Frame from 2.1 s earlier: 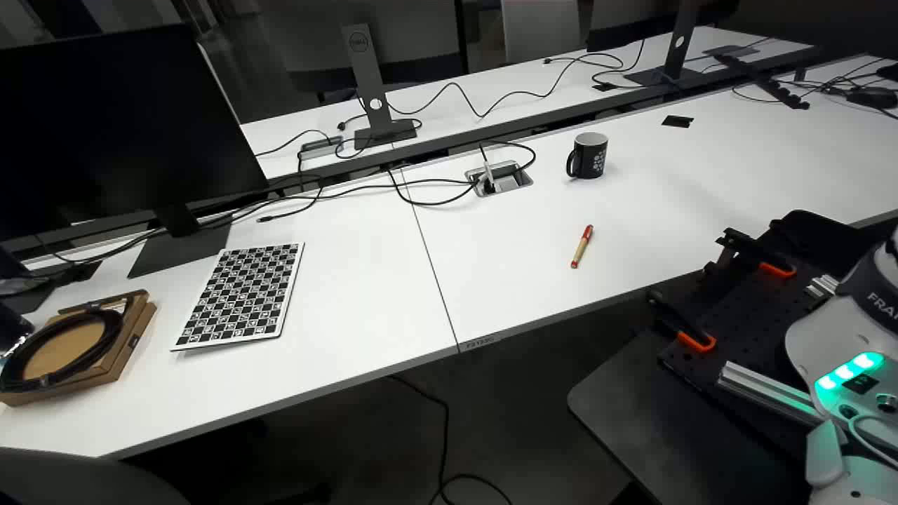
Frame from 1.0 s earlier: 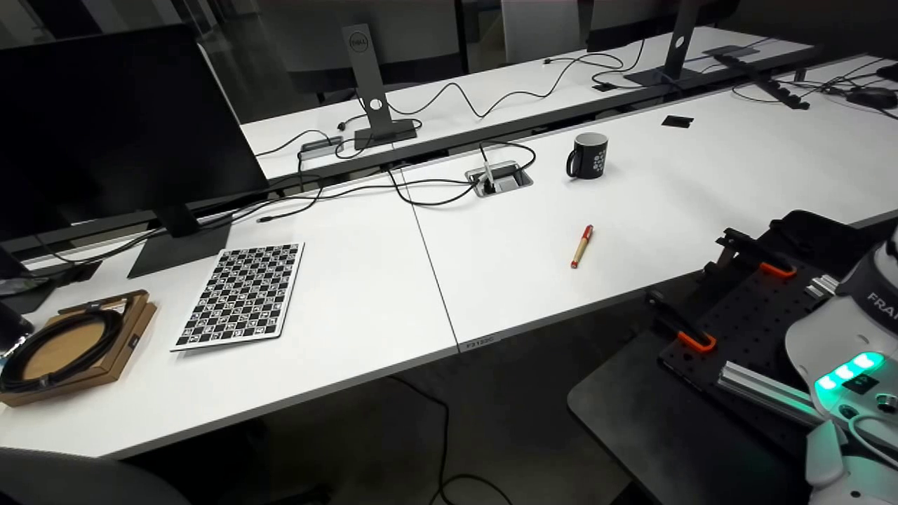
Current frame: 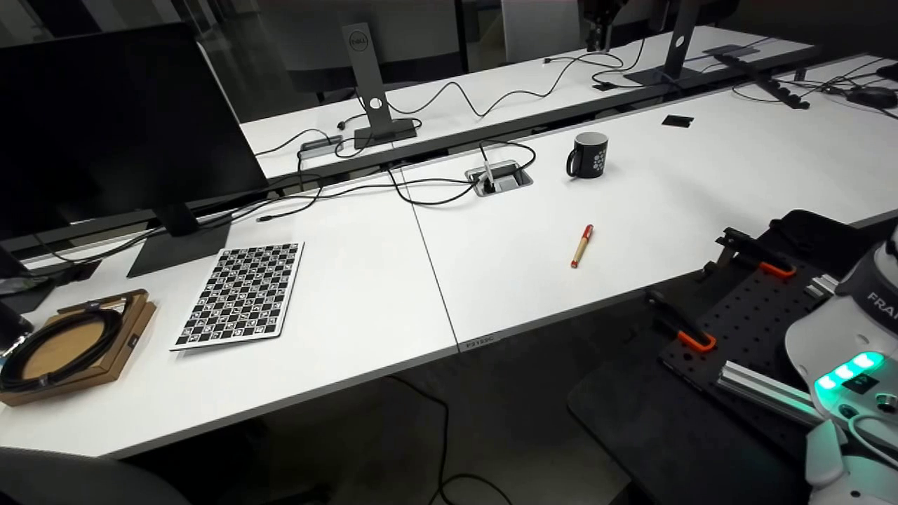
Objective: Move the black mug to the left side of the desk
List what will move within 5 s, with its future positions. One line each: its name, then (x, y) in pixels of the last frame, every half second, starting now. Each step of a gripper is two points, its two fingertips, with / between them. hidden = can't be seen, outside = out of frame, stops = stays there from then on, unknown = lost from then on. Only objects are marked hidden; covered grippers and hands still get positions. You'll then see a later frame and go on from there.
gripper: (653, 30)/(604, 51) (654, 27)/(603, 48) (611, 44)/(555, 57) (561, 57)/(508, 61) (588, 47)/(541, 54) (586, 53)/(540, 60) (594, 78)/(550, 80) (593, 102)/(552, 101) (589, 120)/(550, 119) (589, 121)/(551, 120) (583, 133)/(550, 128)

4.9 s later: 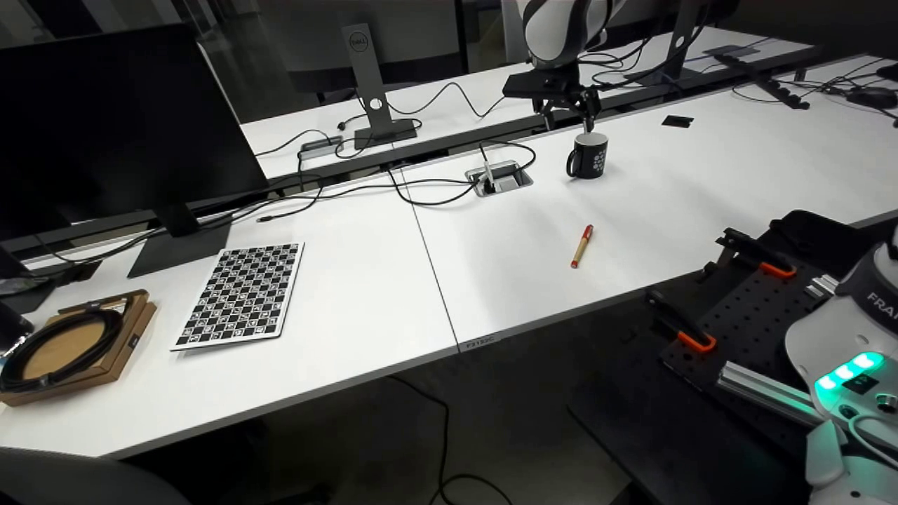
gripper: (587, 132)/(553, 128) (578, 136)/(549, 129) (579, 148)/(552, 139) (588, 151)/(562, 143) (591, 155)/(567, 147) (590, 158)/(567, 150) (586, 161)/(573, 157) (582, 161)/(577, 159) (580, 161)/(576, 159) (572, 163)/(567, 161) (568, 166)/(562, 165)

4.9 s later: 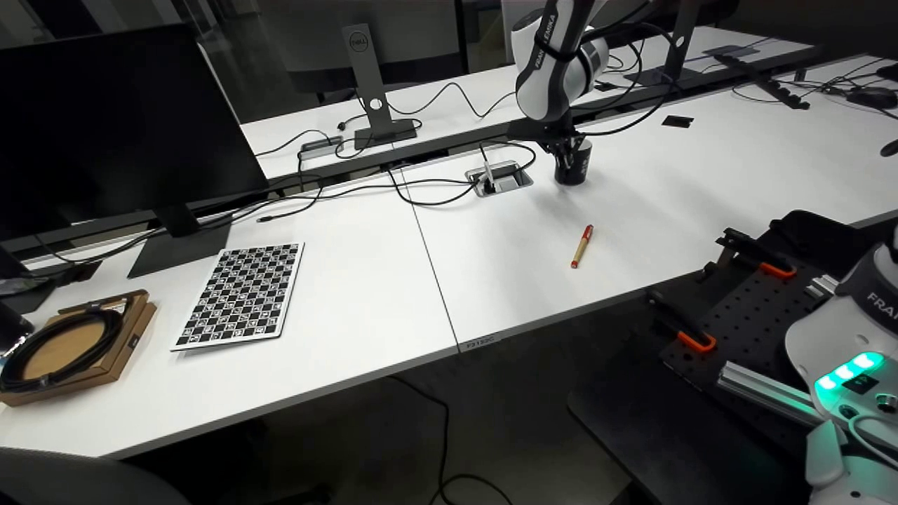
black mug: (572, 163) (571, 168) (556, 174) (544, 179) (538, 180) (536, 181) (526, 185) (496, 196) (480, 204) (477, 210) (474, 215)
gripper: (568, 165)/(562, 165) (574, 167)/(567, 167) (569, 173)/(562, 174) (557, 175)/(551, 178) (557, 175)/(551, 178) (557, 175)/(551, 178) (542, 177)/(537, 181) (518, 187)/(515, 191) (486, 201)/(484, 206) (493, 209)/(490, 214) (493, 209)/(490, 214)

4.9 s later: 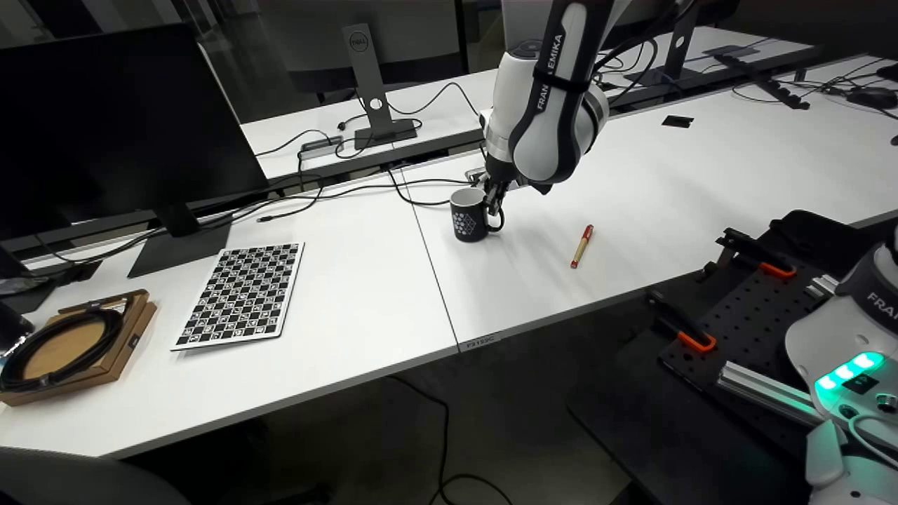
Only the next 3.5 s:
gripper: (493, 209)/(490, 214) (494, 208)/(491, 214) (501, 199)/(490, 219) (502, 173)/(487, 198) (509, 136)/(492, 162) (526, 120)/(508, 146) (551, 102)/(527, 127) (561, 87)/(530, 108)

